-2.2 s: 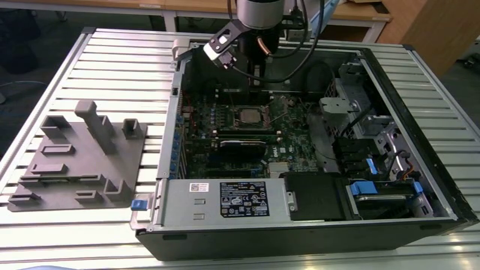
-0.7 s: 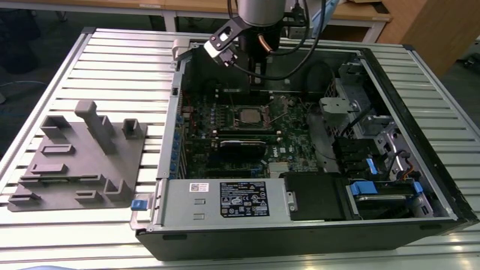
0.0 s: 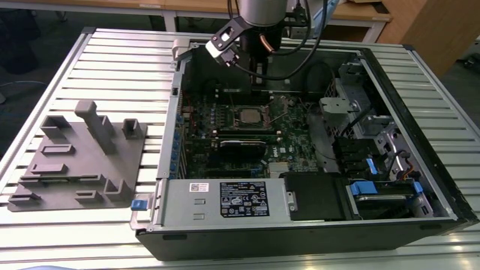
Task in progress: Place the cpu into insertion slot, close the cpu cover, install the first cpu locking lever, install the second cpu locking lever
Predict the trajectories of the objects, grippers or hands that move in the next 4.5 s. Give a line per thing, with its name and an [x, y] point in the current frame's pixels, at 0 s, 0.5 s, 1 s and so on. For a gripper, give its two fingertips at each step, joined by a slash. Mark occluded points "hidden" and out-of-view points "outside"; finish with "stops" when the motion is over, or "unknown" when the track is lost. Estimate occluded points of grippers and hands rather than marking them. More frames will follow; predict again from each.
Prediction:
gripper: [256, 96]/[256, 96] [256, 96]/[256, 96] [258, 96]/[258, 96] [260, 96]/[260, 96] [261, 96]/[261, 96] [261, 96]/[261, 96] [262, 96]/[262, 96] [263, 96]/[263, 96] stops

